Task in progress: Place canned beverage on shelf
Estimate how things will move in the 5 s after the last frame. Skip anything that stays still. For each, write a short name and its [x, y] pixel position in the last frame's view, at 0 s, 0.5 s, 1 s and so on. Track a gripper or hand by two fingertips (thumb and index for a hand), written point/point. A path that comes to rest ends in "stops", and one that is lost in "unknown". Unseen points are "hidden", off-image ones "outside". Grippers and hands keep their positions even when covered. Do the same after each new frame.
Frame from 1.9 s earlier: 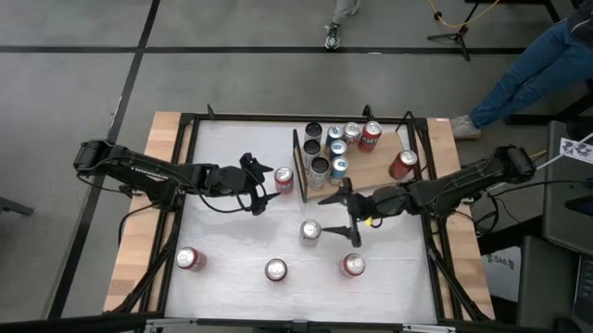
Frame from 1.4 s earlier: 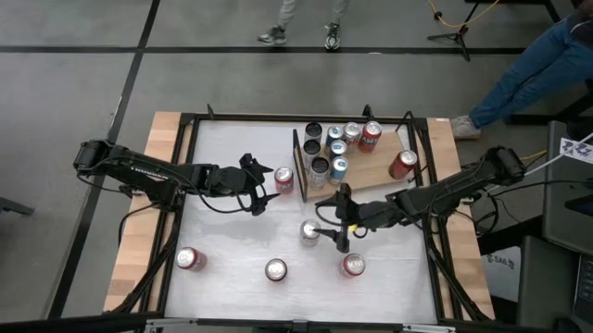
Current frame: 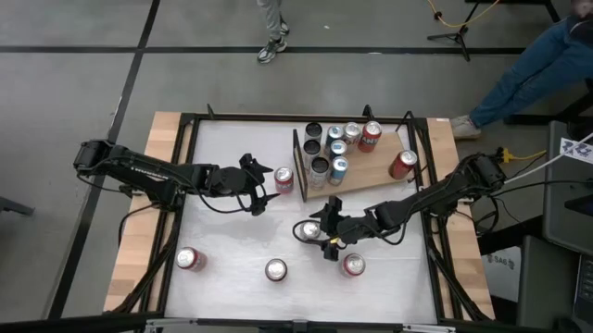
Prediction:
robot's right gripper: [307, 239]/[310, 217] [305, 241]/[308, 219] [303, 237]/[309, 217] [304, 238]/[309, 220] [305, 245]/[303, 226] [312, 249]/[303, 232] [312, 249]/[302, 231] [313, 250]/[302, 229] [308, 250]/[298, 226] [302, 248]/[298, 226] [298, 250]/[299, 224]

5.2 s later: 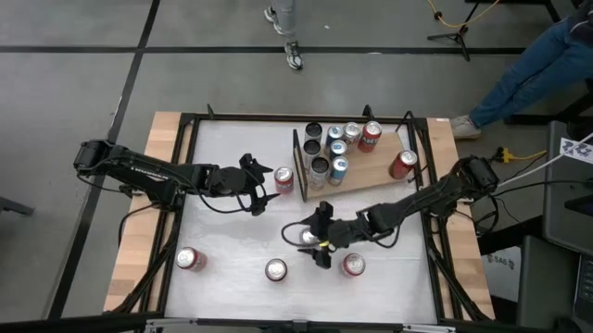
silver beverage can: [309, 237] [309, 237] [309, 237] [309, 237] [309, 237] [310, 237] [311, 237] [324, 227] [352, 203] [380, 179] [374, 169]
robot's right gripper: [298, 249]/[301, 224] [300, 248]/[306, 221] [303, 248]/[310, 222] [302, 246]/[310, 221] [301, 247]/[310, 222] [301, 248]/[309, 225] [302, 246]/[308, 228] [312, 242]/[317, 223] [350, 215]/[354, 195] [376, 185]/[381, 167] [372, 174]/[376, 156]

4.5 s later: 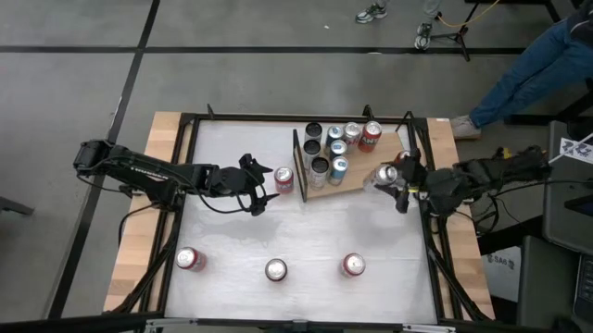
silver beverage can: [380, 179] [374, 169] [367, 160] [363, 157] [359, 156] stops
robot's right gripper: [376, 185]/[381, 167] [372, 174]/[376, 156] [365, 164]/[368, 147] [356, 159]/[358, 144] [352, 160]/[353, 144] [352, 160]/[353, 144] [352, 160]/[353, 144] [352, 162]/[354, 143] [351, 161]/[353, 142] [354, 159]/[356, 139] [362, 154]/[365, 134]

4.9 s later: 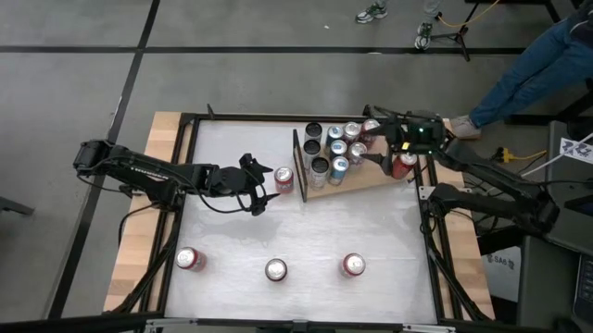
red beverage can: [284, 180] [284, 180] [284, 180] [284, 180] [284, 180] [284, 179] [286, 192] [296, 209] [312, 223] [319, 229] [320, 230]
robot's left gripper: [273, 171]/[280, 193] [274, 171]/[281, 193] [274, 164]/[284, 184] [275, 169]/[285, 188] [278, 169]/[289, 187] [280, 171]/[288, 185] [284, 183]/[289, 197] [289, 205]/[291, 222] [310, 211]/[311, 229] [320, 220]/[320, 237] [320, 219]/[320, 239]
robot's right gripper: [360, 154]/[364, 133] [369, 167]/[366, 148] [370, 169]/[366, 151] [370, 169]/[366, 151] [370, 168]/[366, 150] [369, 167]/[366, 150] [364, 176]/[361, 157] [354, 191]/[352, 170] [337, 207]/[332, 184] [332, 210]/[328, 188] [332, 210]/[328, 189]

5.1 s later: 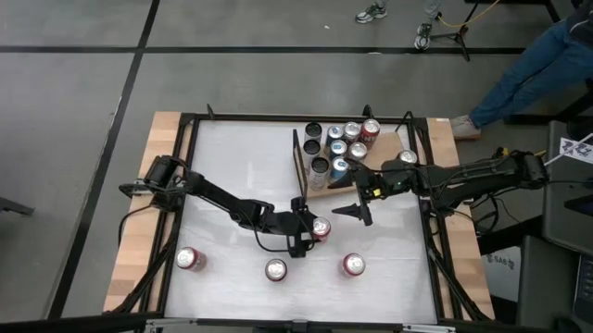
red beverage can: [320, 230] [319, 231] [318, 231] [318, 231] [318, 231] [318, 231] [318, 231] [318, 231] [318, 232] [319, 233] [337, 220]
robot's left gripper: [320, 219]/[320, 239] [320, 220]/[320, 240] [319, 217]/[319, 240] [304, 211]/[303, 235] [291, 202]/[291, 227] stops
robot's right gripper: [332, 210]/[328, 189] [332, 210]/[328, 189] [332, 211]/[328, 189] [336, 221]/[332, 195] [325, 243]/[321, 218] [319, 241]/[316, 216] [321, 243]/[317, 219] [321, 239]/[315, 216] [321, 244]/[314, 222] [320, 242]/[314, 225] [333, 238]/[327, 220]

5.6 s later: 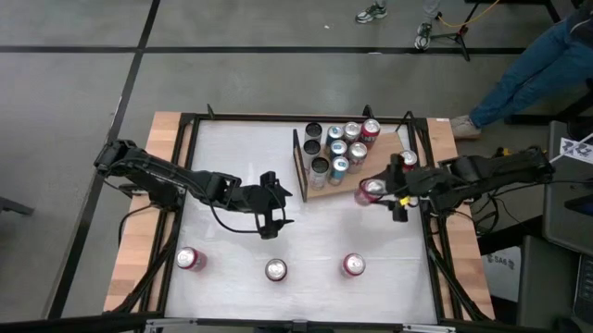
red beverage can: [371, 191] [380, 177] [384, 168] [380, 163] [377, 158] [375, 154] stops
human hand: outside outside [562, 72]/[561, 82] [564, 75]/[560, 83] [565, 77]/[560, 84] [570, 80]/[563, 86] [573, 82]/[567, 87] [570, 80]/[564, 86] outside outside outside
robot's right gripper: [370, 201]/[370, 182] [379, 182]/[382, 165] [383, 174]/[387, 157] [381, 166]/[386, 151] [377, 159]/[383, 144] [372, 157]/[377, 142] stops

